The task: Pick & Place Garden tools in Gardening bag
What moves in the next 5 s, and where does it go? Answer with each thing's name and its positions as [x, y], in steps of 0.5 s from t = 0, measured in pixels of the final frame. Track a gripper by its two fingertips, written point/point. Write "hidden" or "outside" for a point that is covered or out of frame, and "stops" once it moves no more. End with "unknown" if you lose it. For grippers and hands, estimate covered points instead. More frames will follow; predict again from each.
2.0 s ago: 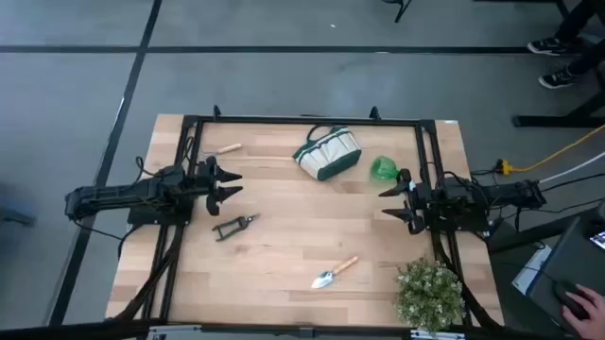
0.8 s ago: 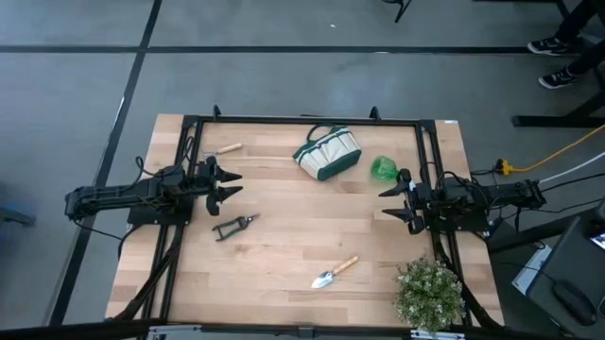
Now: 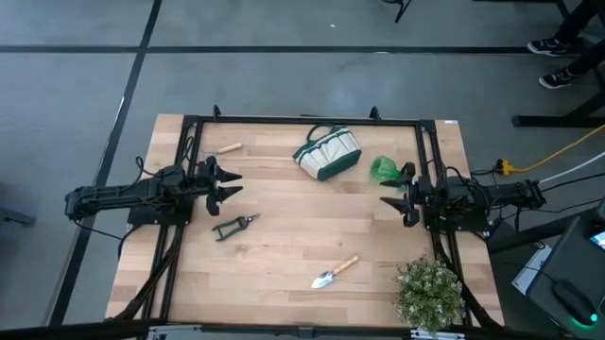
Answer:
green and cream gardening bag: [328, 153] [328, 153] [328, 153] [328, 153] [328, 153] [328, 153] [328, 153] [328, 153] [328, 154] [328, 157] [323, 167]
robot's right gripper: [380, 198]/[380, 184] [376, 196]/[377, 181] [359, 173]/[364, 162] [333, 159]/[339, 150] [332, 145]/[335, 132] [337, 137]/[342, 122] [338, 153]/[339, 139] [335, 169]/[333, 156] [340, 173]/[337, 160] [339, 168]/[338, 166] [336, 173]/[336, 173]

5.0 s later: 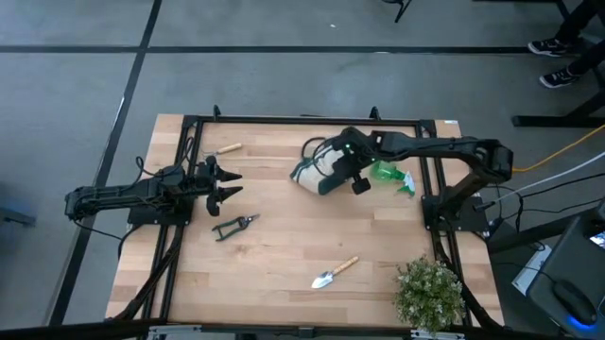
green and cream gardening bag: [323, 167] [322, 172] [313, 162] [310, 153] [310, 151] [309, 155] [308, 156] [302, 160] [281, 171] [267, 171] [248, 170]
robot's left gripper: [243, 178]/[244, 188] [231, 151]/[234, 159] [214, 136]/[214, 141] [227, 140]/[227, 144] [262, 138]/[263, 142] [277, 138]/[274, 144] [280, 147]/[278, 150] [284, 155]/[284, 155] [278, 160]/[278, 160] [266, 161]/[266, 161] [251, 169]/[251, 169]
robot's right gripper: [336, 173]/[336, 173] [337, 164]/[337, 164] [332, 153]/[332, 153] [334, 147]/[334, 147] [334, 143]/[334, 143] [334, 152]/[334, 152] [332, 148]/[332, 148] [330, 147]/[330, 146] [331, 150]/[329, 144] [329, 144]/[329, 136] [329, 143]/[329, 136]

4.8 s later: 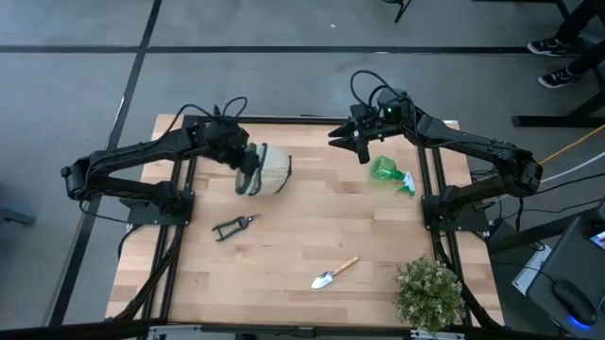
green and cream gardening bag: [264, 170] [225, 170] [213, 175] [231, 173] [231, 173] [231, 173] [231, 173] [231, 173] [258, 165] [279, 159] [282, 158]
robot's left gripper: [259, 167]/[259, 167] [229, 164]/[229, 164] [229, 170]/[229, 170] [254, 169]/[256, 171] [255, 153]/[259, 157] [203, 170]/[206, 175] [198, 178]/[201, 184] [195, 182]/[197, 187] [217, 171]/[219, 176] [265, 151]/[266, 155] [264, 136]/[266, 141]

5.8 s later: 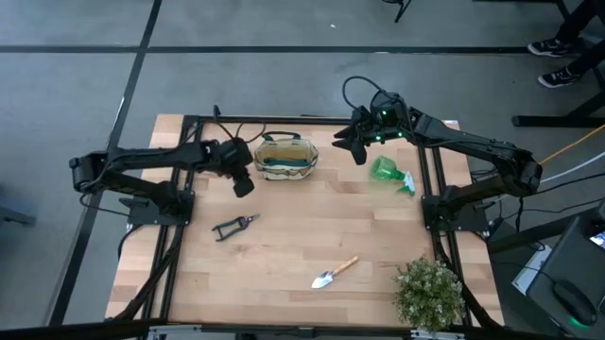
green and cream gardening bag: [286, 157] [306, 149] stops
robot's left gripper: [248, 171]/[250, 175] [274, 149]/[276, 153] [267, 141]/[269, 145] [244, 131]/[246, 136] stops
robot's right gripper: [333, 144]/[334, 137] [333, 145]/[335, 138] [335, 148]/[337, 141] [335, 148]/[336, 140] [332, 150]/[333, 143] [330, 160]/[331, 154] [345, 185]/[345, 182] [392, 217]/[398, 214] [403, 200]/[410, 195] [399, 180]/[406, 173] [395, 180]/[408, 169]

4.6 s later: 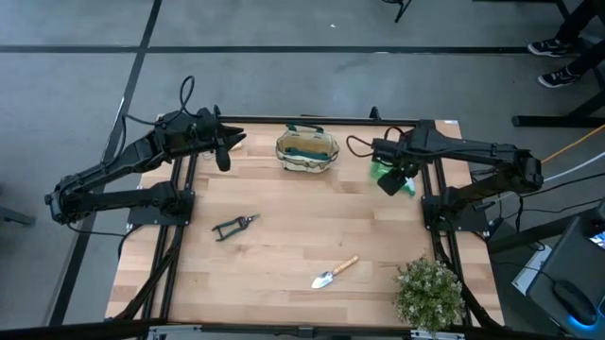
green spray bottle: [390, 174] [390, 174] [390, 175] [387, 172] [366, 166] [357, 164] [358, 163] stops
robot's right gripper: [399, 179]/[406, 172] [396, 182]/[409, 170] [392, 186]/[403, 173] [387, 180]/[399, 169] [358, 169]/[368, 158] [349, 168]/[362, 165] [365, 180]/[380, 181] [367, 177]/[378, 180] [371, 181]/[383, 184] [375, 179]/[381, 180] [378, 175]/[381, 176]

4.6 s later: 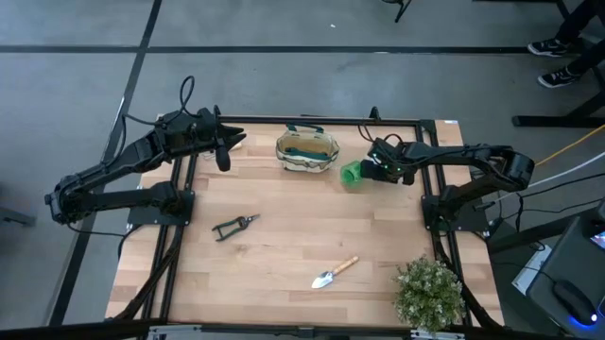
green spray bottle: [361, 166] [362, 166] [361, 165] [359, 156] [356, 137] [337, 121] [327, 121] [319, 123] [316, 128] [313, 133] [312, 135]
robot's right gripper: [375, 179]/[380, 180] [378, 175]/[381, 175] [377, 176]/[379, 176] [374, 160]/[376, 160] [374, 133]/[376, 133] [352, 108]/[354, 106] [331, 98]/[332, 96] [323, 104]/[323, 102] [310, 116]/[310, 114] stops

